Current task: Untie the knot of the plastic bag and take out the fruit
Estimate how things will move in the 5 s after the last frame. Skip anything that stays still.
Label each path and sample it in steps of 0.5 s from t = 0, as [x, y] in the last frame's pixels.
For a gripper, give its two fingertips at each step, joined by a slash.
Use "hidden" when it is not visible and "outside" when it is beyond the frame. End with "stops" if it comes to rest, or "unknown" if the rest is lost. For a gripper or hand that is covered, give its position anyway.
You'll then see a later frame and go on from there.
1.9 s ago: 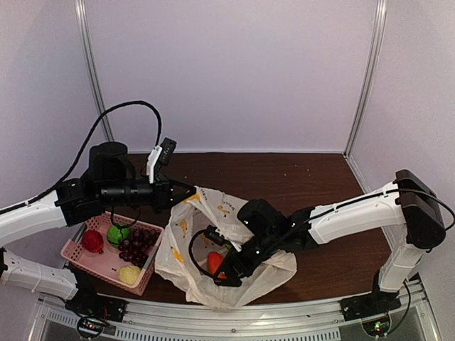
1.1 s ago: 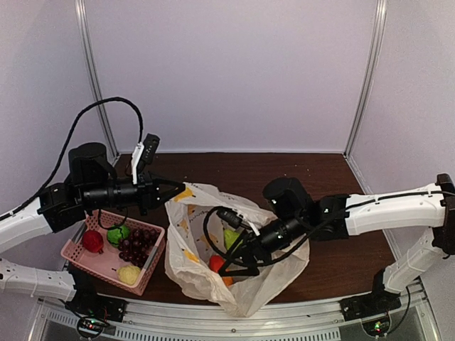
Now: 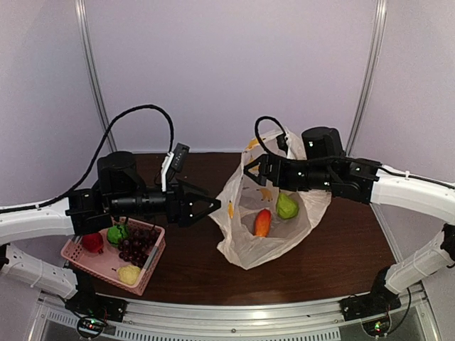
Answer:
white plastic bag with banana print: [272, 202] [274, 208] [274, 215] [266, 222] [263, 224] [265, 226] [266, 226] [263, 217] [249, 205] [257, 219] [267, 223]
red-orange mango: [262, 223] hidden hidden hidden hidden hidden [266, 220] [267, 219] [265, 213] hidden hidden
robot's left gripper: [208, 193]/[220, 204] [222, 216]/[240, 224] [238, 217]/[238, 217] [238, 210]/[244, 213] [246, 203]/[250, 211] [266, 206]/[267, 208] [278, 196]/[278, 196] [267, 182]/[267, 182] [235, 167]/[236, 167] [202, 167]/[216, 172] [203, 211]/[221, 213]
robot's right gripper: [244, 170]/[266, 176] [244, 206]/[264, 212] [244, 264]/[261, 264] [248, 285]/[256, 281] [252, 285]/[258, 280] [252, 286]/[258, 281] [254, 293]/[259, 283] [257, 300]/[259, 286] [260, 272]/[257, 254] [238, 236]/[254, 221] [243, 228]/[261, 214]

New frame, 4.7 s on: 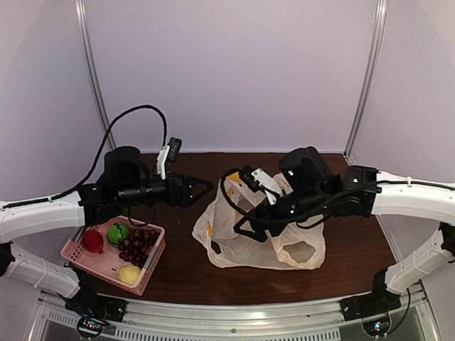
white plastic bag with banana print: [259, 224] [271, 222] [270, 219] [261, 210] [260, 210] [260, 208] [258, 208] [255, 208] [253, 208] [252, 209] [246, 211]
green pear: hidden hidden hidden [269, 205] [266, 203] [264, 200] hidden hidden [257, 199] [254, 202] [245, 213]
red-orange mango: hidden hidden [259, 214] [252, 210] [248, 209] [247, 207] stops
robot's left gripper: [196, 181]/[212, 185] [205, 215]/[224, 218] [233, 221]/[233, 221] [227, 225]/[227, 225] [227, 224]/[227, 224] [230, 214]/[230, 214] [230, 212]/[230, 212] [229, 211]/[229, 211] [227, 212]/[227, 212] [222, 210]/[222, 210] [191, 188]/[207, 194]
robot's right gripper: [235, 229]/[252, 216] [250, 224]/[270, 210] [271, 211]/[288, 201] [275, 196]/[293, 190] [268, 197]/[287, 192] [260, 211]/[276, 206] [253, 200]/[269, 197] [253, 194]/[267, 192] [258, 193]/[264, 192] [259, 196]/[264, 194] [252, 203]/[256, 202]

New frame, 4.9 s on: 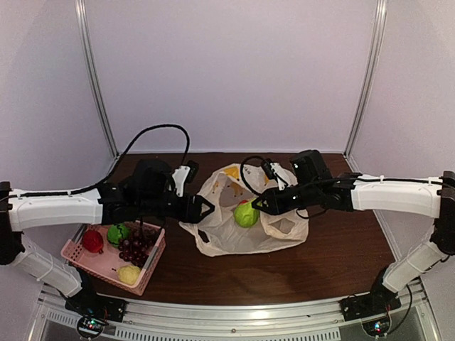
white plastic bag with banana print: [247, 211] [243, 211] [242, 211] [242, 210] [241, 211] [242, 211] [242, 213] [239, 220] stops
green pear: [247, 214] [242, 212] [241, 209] [243, 207] [242, 206] [238, 205] [212, 200] [162, 188] [117, 197] [102, 207] [100, 216]
robot's left gripper: [198, 204]/[213, 208] [212, 179]/[221, 188] [225, 206]/[240, 219] [229, 204]/[244, 215] [230, 202]/[248, 215] [234, 204]/[247, 215] [207, 200]/[215, 210] [155, 183]/[168, 186] [104, 208]/[118, 201] [94, 216]/[109, 208] [94, 222]/[110, 213]
robot's right gripper: [254, 205]/[258, 204] [250, 202]/[254, 202] [250, 200]/[253, 200] [250, 199]/[254, 199] [250, 199]/[253, 199] [246, 198]/[257, 198] [251, 192]/[267, 191] [254, 194]/[272, 192] [255, 198]/[273, 196] stops

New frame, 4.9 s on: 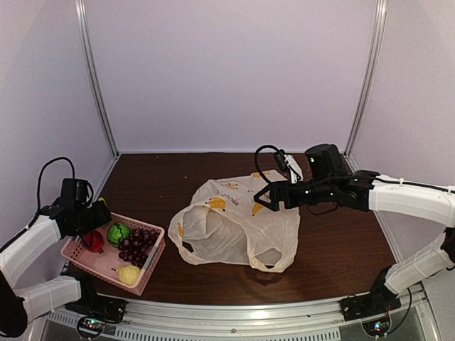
white plastic bag with banana print: [238, 223] [238, 223] [238, 223] [238, 223] [238, 223] [237, 223] [236, 221] [232, 216] stops
green pear: [98, 212] [102, 223] [96, 231] [93, 237] stops
red pomegranate: [92, 241] [92, 241] [86, 248] [83, 253] stops
robot's left gripper: [94, 221]/[108, 213] [92, 223]/[112, 212] [85, 218]/[107, 205] [121, 195]/[138, 193] [168, 209]/[188, 216] [187, 210]/[191, 211] [191, 203]/[191, 203] [181, 205]/[181, 205] [184, 203]/[184, 203] [187, 200]/[187, 200] [187, 199]/[187, 199]
robot's right gripper: [255, 198]/[273, 196] [255, 198]/[273, 196] [256, 198]/[275, 195] [261, 193]/[278, 182] [240, 219]/[265, 199] [225, 221]/[250, 198] [219, 216]/[245, 193] [261, 184]/[288, 172] [267, 180]/[290, 169] [245, 205]/[257, 192] [225, 229]/[234, 221]

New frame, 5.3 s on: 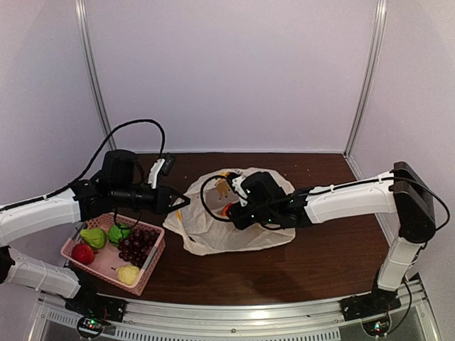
white plastic bag with banana print: [230, 212] [227, 210] [225, 211] [229, 206] [239, 206] [248, 210] [251, 213] [252, 210] [279, 232] [297, 242] [299, 240]
red-orange mango: [229, 211] hidden hidden [228, 188] [242, 181] [263, 171] [288, 161] [283, 160] [266, 170] [246, 183] [228, 186]
robot's left gripper: [189, 201]/[189, 201] [194, 210]/[194, 210] [193, 212]/[193, 212] [193, 208]/[193, 208] [207, 196]/[207, 196] [206, 204]/[206, 204] [193, 211]/[193, 211] [183, 200]/[195, 203] [176, 173]/[192, 176] [204, 171]/[207, 174] [221, 179]/[224, 180]
robot's right gripper: [227, 214]/[237, 208] [217, 207]/[231, 202] [219, 214]/[231, 209] [220, 203]/[232, 198] [227, 190]/[239, 186] [252, 169]/[266, 167] [279, 156]/[293, 159] [272, 151]/[284, 152] [253, 159]/[260, 155] [232, 180]/[240, 171] [212, 194]/[223, 181]

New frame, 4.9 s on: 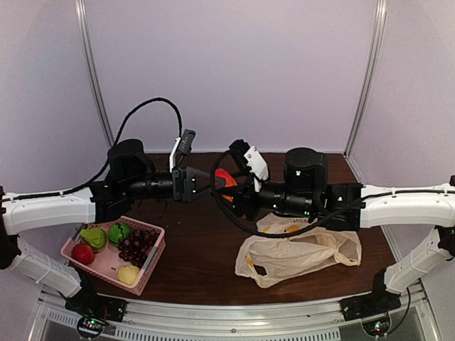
red-orange mango: [228, 186] [226, 185] [225, 184] [216, 187] [149, 187] [99, 202] [99, 216] [102, 221] stops
robot's left gripper: [221, 180]/[224, 182] [223, 181]/[226, 181] [224, 181]/[226, 181] [213, 175]/[217, 175] [135, 178]/[143, 176] [87, 195]/[96, 191] [89, 207]/[99, 204] [86, 210]/[103, 204] [87, 204]/[110, 196] [77, 170]/[100, 165] [76, 169]/[99, 165]
robot's right gripper: [213, 192]/[223, 180] [213, 195]/[224, 182] [212, 195]/[225, 180] [219, 202]/[245, 175] [273, 160]/[302, 152] [309, 160]/[337, 159] [314, 164]/[341, 164] [314, 165]/[341, 165] [317, 166]/[343, 167] [358, 164]/[381, 171] [374, 156]/[397, 164]

